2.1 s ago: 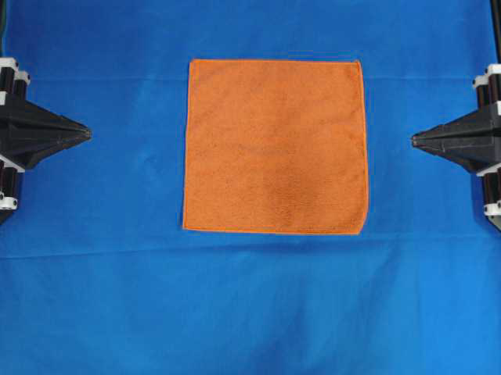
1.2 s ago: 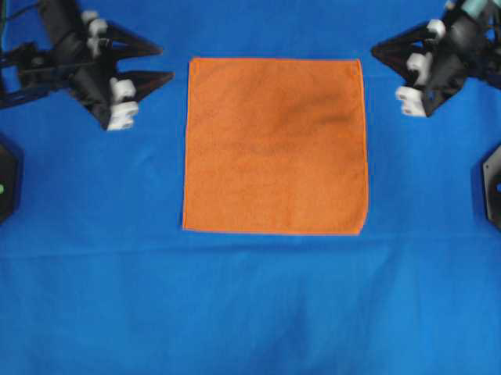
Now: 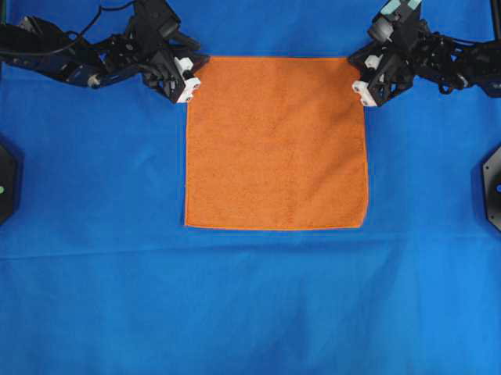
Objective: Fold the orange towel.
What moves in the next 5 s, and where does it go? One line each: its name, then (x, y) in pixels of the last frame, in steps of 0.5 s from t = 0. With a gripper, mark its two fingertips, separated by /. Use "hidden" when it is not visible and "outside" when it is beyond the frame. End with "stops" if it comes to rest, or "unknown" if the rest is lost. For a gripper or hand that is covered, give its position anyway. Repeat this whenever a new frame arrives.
orange towel: (276, 143) (276, 143) (277, 138) (278, 148) (279, 170) (279, 181) stops
robot's left gripper: (200, 49)/(210, 62) (204, 57)/(206, 60) (202, 46)/(204, 49) (204, 73)/(206, 77) (205, 161)/(206, 165) (200, 203)/(200, 208) (198, 209)/(198, 214) (197, 197)/(196, 227) (197, 161)/(198, 192) (198, 129)/(203, 157) (194, 130)/(200, 157)
robot's right gripper: (351, 64)/(359, 55) (351, 64)/(359, 55) (353, 49)/(362, 39) (352, 71)/(361, 60) (359, 149)/(365, 136) (364, 202)/(367, 188) (364, 211)/(367, 197) (352, 227)/(363, 185) (354, 185)/(366, 144) (354, 151)/(372, 115) (352, 159)/(369, 123)

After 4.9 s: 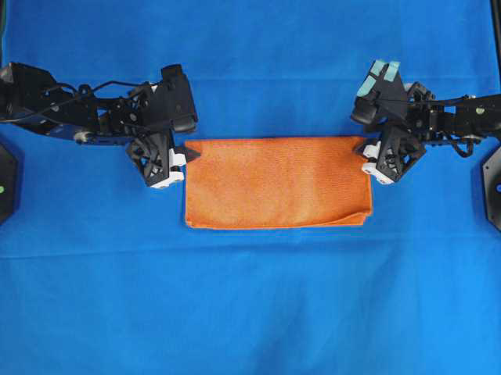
orange towel: (278, 183) (277, 180) (274, 180) (277, 167) (280, 152) (290, 141) (303, 132) (317, 124) (339, 132) (311, 141) (301, 145)
robot's left gripper: (194, 130)/(200, 157) (190, 143)/(191, 150) (191, 144)/(192, 148) (189, 131)/(190, 136) (189, 137)/(189, 142) (240, 185)/(239, 191) (307, 203)/(305, 209) (333, 208)/(331, 214) (370, 219)/(368, 225) (286, 228)/(284, 233) (277, 228)/(273, 240)
robot's right gripper: (351, 159)/(368, 123) (354, 148)/(361, 134) (351, 150)/(357, 137) (367, 136)/(373, 121) (371, 136)/(377, 120) (348, 63)/(356, 48) (299, 14)/outside (312, 17)/(320, 2) (339, 28)/(348, 13) (295, 46)/(302, 31) (283, 56)/(290, 39)

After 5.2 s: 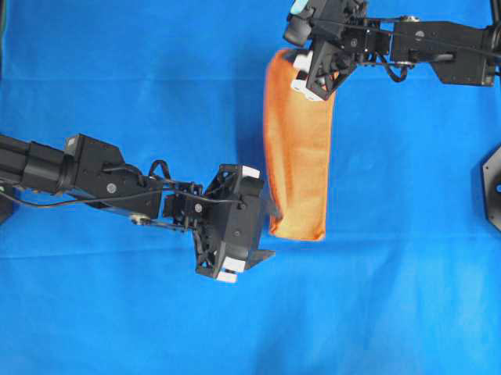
orange towel: (299, 145) (296, 145) (284, 150) (283, 150) (283, 150) (283, 150) (283, 150) (285, 148) (287, 146) (288, 145) (289, 155)
robot's left gripper: (281, 216)/(272, 255) (278, 205)/(265, 255) (227, 168)/(217, 222) (181, 120)/(181, 174) (176, 121)/(176, 175) (230, 68)/(243, 112) (244, 42)/(262, 78) (254, 53)/(260, 66) (258, 62)/(259, 66) (257, 51)/(258, 55) (257, 82)/(258, 85)
robot's right gripper: (276, 66)/(293, 27) (275, 69)/(293, 24) (334, 84)/(352, 35) (379, 145)/(390, 94) (377, 158)/(385, 107) (343, 90)/(364, 50) (317, 83)/(338, 48) (320, 77)/(332, 60) (320, 73)/(328, 62) (326, 61)/(334, 49) (328, 89)/(335, 76)

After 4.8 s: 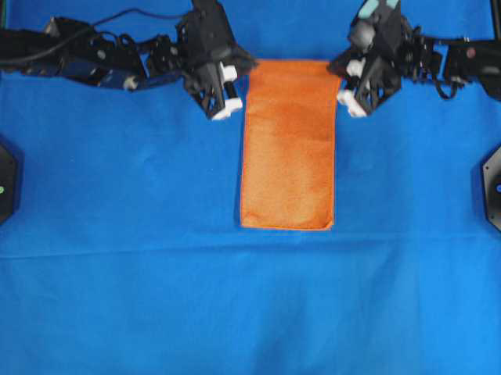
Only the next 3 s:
orange towel: (289, 145) (288, 172) (288, 184) (288, 185) stops
robot's left gripper: (258, 63)/(259, 66) (249, 139)/(250, 143) (245, 198)/(244, 202) (248, 211)/(247, 215) (247, 194)/(242, 231) (217, 179)/(211, 217) (133, 153)/(127, 196)
robot's right gripper: (327, 73)/(334, 61) (332, 139)/(337, 125) (329, 206)/(332, 192) (327, 220)/(330, 206) (320, 243)/(326, 199) (341, 230)/(342, 181) (408, 192)/(406, 137)

